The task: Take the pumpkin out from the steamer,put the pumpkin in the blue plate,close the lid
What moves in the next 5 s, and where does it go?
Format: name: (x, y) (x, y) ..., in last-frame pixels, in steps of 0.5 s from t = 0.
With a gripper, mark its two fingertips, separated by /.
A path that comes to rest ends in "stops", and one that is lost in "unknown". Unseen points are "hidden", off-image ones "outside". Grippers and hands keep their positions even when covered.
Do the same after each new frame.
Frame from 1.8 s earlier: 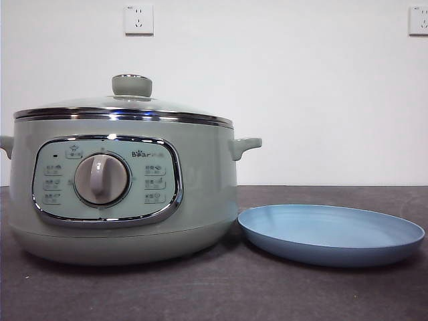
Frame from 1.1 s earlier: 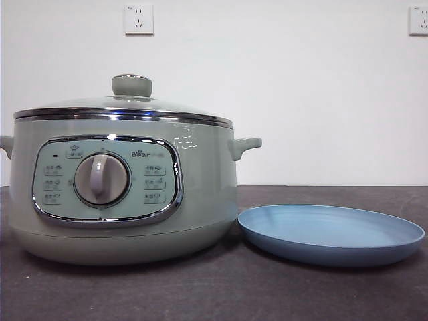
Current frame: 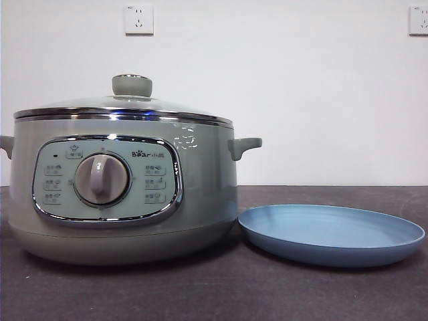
glass steamer lid with knob: (124, 107) (124, 107) (124, 107) (124, 107) (124, 107) (121, 82) (116, 49) hidden hidden hidden hidden
left gripper: outside (54, 10)/(89, 1) (104, 63)/(143, 47) (116, 86)/(154, 74) (117, 95)/(152, 88) (112, 63)/(145, 60) (104, 22)/(138, 22) outside outside outside outside
right gripper: outside outside outside outside outside outside outside (270, 5)/(306, 44) (151, 59)/(207, 92) (106, 157)/(174, 168) (157, 103)/(219, 105)

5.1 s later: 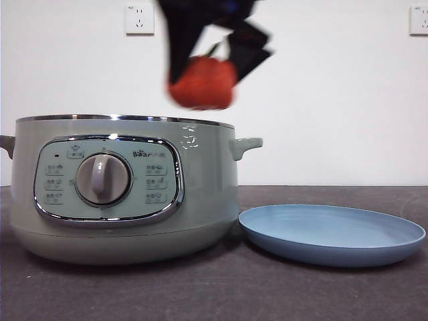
glass steamer lid with knob: hidden hidden hidden (40, 0) (65, 10) (93, 37) (118, 84) (124, 96) (127, 104) (126, 108) (126, 108)
small orange pumpkin: (202, 82) (380, 54) (345, 141) (326, 216) (328, 218) stops
left gripper: outside outside outside outside outside (88, 19)/(120, 20) (116, 63)/(148, 65) (119, 81)/(150, 78) (120, 92)/(153, 87) (116, 88)/(158, 76) (97, 37)/(138, 18)
right gripper: (173, 83)/(231, 84) (344, 68)/(408, 52) (308, 146)/(378, 140) (291, 222)/(359, 214) (295, 147)/(363, 151) (299, 95)/(366, 108) outside outside outside outside outside

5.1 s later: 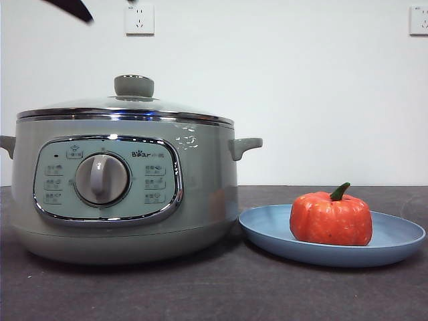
left gripper: (91, 22)/(132, 1) outside outside (0, 37)/(4, 25) (0, 38)/(5, 26) outside outside outside outside outside outside
right gripper: outside outside outside (398, 28)/(427, 37) (398, 29)/(427, 37) (399, 30)/(427, 38) (401, 36)/(427, 45) (407, 53)/(427, 62) (413, 67)/(427, 76) outside outside

